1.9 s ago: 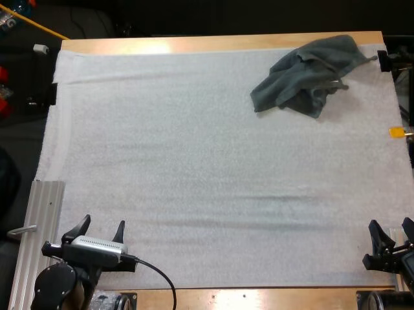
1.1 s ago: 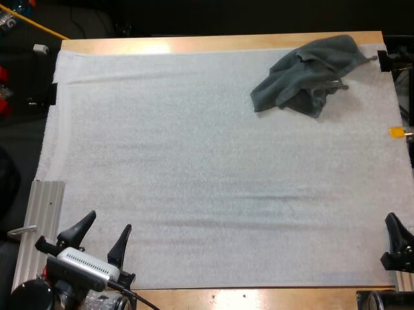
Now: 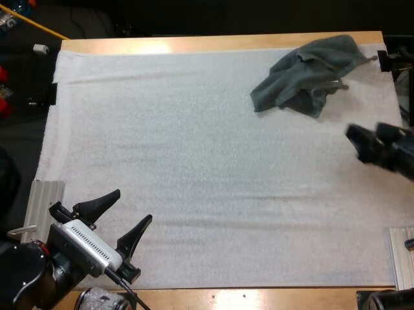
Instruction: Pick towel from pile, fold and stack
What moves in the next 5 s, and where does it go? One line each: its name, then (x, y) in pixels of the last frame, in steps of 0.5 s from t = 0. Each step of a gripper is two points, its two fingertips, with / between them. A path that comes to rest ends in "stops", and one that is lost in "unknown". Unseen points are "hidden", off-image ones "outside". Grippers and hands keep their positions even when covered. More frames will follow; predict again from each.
dark gray towel: (298, 87) (298, 87) (298, 87) (298, 86) (297, 85) (303, 70) (325, 87) (332, 148) (336, 218) (271, 197) (232, 158)
robot's right gripper: (346, 129)/(377, 118) (299, 97)/(325, 98) (285, 90)/(305, 99) (287, 80)/(304, 91) (290, 72)/(291, 72) (309, 33)/(310, 33) (338, 41)/(339, 40) (342, 143)/(342, 143) (334, 187)/(334, 187) (252, 169)/(253, 169) (198, 113)/(205, 113)

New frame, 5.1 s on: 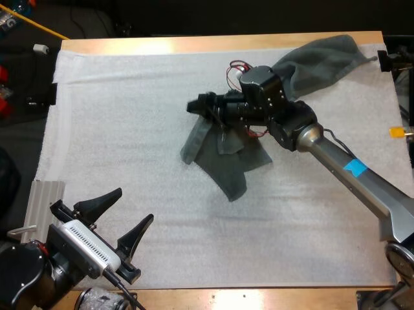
dark gray towel: (226, 150) (232, 149) (227, 152) (223, 155) (221, 156) (221, 156) (221, 156) (221, 156) (221, 156) (225, 160) (235, 172)
robot's left gripper: (121, 196)/(149, 217) (121, 196)/(149, 217) (121, 196)/(149, 217) (123, 198)/(150, 219) (125, 208)/(151, 228) (125, 209)/(151, 229) (125, 213)/(151, 232) (126, 215)/(151, 234) stops
robot's right gripper: (189, 104)/(206, 103) (202, 118)/(230, 114) (182, 140)/(207, 134) (167, 90)/(194, 85) (197, 134)/(225, 121) (242, 141)/(272, 126) (236, 179)/(252, 164) (229, 189)/(244, 175) (238, 180)/(239, 179) (233, 149)/(233, 149) (236, 112)/(236, 112)

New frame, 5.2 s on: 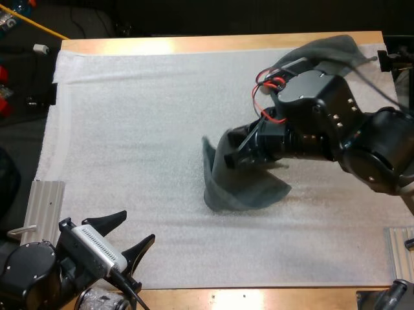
dark gray towel: (239, 176) (223, 172) (213, 177) (207, 185) (208, 190) (208, 196) (208, 196) (208, 196) (208, 196) (208, 196) (222, 193)
robot's left gripper: (126, 218)/(151, 237) (126, 218)/(151, 237) (126, 218)/(151, 237) (126, 218)/(151, 237) (126, 218)/(151, 237) (127, 219)/(152, 239) (144, 233)/(163, 259) (150, 235)/(168, 265) (153, 227)/(171, 255) (153, 227)/(171, 255) (161, 236)/(176, 267)
robot's right gripper: (230, 130)/(231, 129) (219, 133)/(219, 132) (212, 190)/(213, 190) (173, 191)/(173, 191) (161, 213)/(178, 185) (201, 172)/(220, 149) (237, 149)/(256, 134) (244, 168)/(259, 159) (243, 170)/(257, 163) (243, 174)/(252, 170) (267, 168)/(268, 167)

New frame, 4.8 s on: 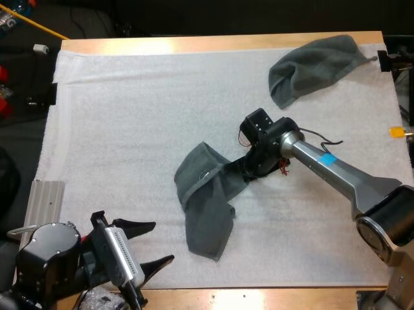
dark gray towel: (209, 196) (241, 190) (247, 187) (247, 187) (247, 187) (247, 187) (247, 187) (258, 180) (271, 180) (270, 192) (265, 216)
robot's left gripper: (154, 229)/(172, 256) (174, 233)/(186, 265) (216, 215)/(225, 245) (242, 220)/(249, 247) (246, 230)/(254, 255) (238, 230)/(247, 253) (241, 239)/(242, 243) (244, 232)/(245, 233) (247, 220)/(247, 220) (225, 206)/(225, 207) (197, 222)/(198, 223)
robot's right gripper: (249, 173)/(250, 172) (304, 161)/(304, 160) (311, 158)/(312, 158) (311, 158)/(312, 158) (311, 158)/(312, 158) (311, 158)/(312, 158) (311, 159)/(312, 158) (311, 150)/(312, 149) (326, 143)/(327, 142) (314, 161)/(315, 160) (325, 184)/(326, 183)

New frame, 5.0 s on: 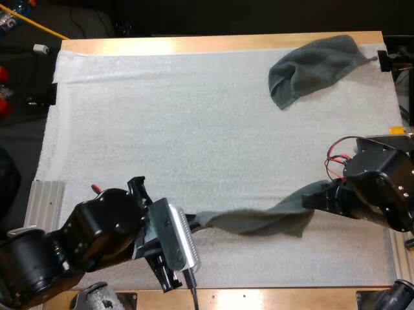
dark gray towel: (265, 216) (257, 224) (246, 209) (242, 195) (239, 181) (236, 172) (235, 169) stops
robot's left gripper: (197, 222)/(198, 223) (202, 230)/(203, 231) (205, 182)/(205, 182) (204, 143)/(205, 143) (203, 136)/(204, 137) (190, 112)/(205, 120) (159, 111)/(191, 121) (133, 155)/(165, 162) (144, 204)/(172, 210) (154, 220)/(180, 224) (159, 222)/(184, 227)
robot's right gripper: (325, 184)/(326, 183) (318, 197)/(319, 196) (287, 161)/(288, 161) (284, 127)/(285, 127) (287, 115)/(288, 115) (255, 89)/(277, 94) (274, 99)/(302, 94) (306, 128)/(336, 119) (326, 180)/(357, 171) (308, 199)/(335, 192) (296, 196)/(312, 196)

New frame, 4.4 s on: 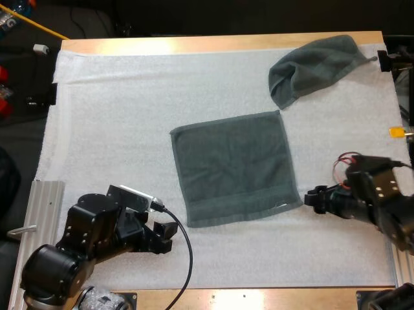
dark gray towel: (235, 169) (235, 169) (235, 169) (235, 169) (235, 168) (235, 168) (235, 169) (235, 169) (236, 170) (239, 174) (243, 179)
robot's left gripper: (151, 217)/(178, 221) (159, 222)/(184, 227) (159, 222)/(184, 227) (159, 222)/(184, 227) (160, 218)/(185, 230) (177, 214)/(197, 231) (191, 213)/(209, 232) (196, 214)/(214, 232) (200, 216)/(213, 231) (203, 220)/(209, 226) (208, 213)/(210, 216)
robot's right gripper: (311, 196)/(338, 189) (297, 196)/(316, 195) (294, 198)/(309, 200) (294, 198)/(301, 199) (300, 192)/(301, 192) (304, 191)/(305, 191) (304, 191)/(305, 191) (304, 191)/(305, 191) (306, 196)/(307, 196) stops

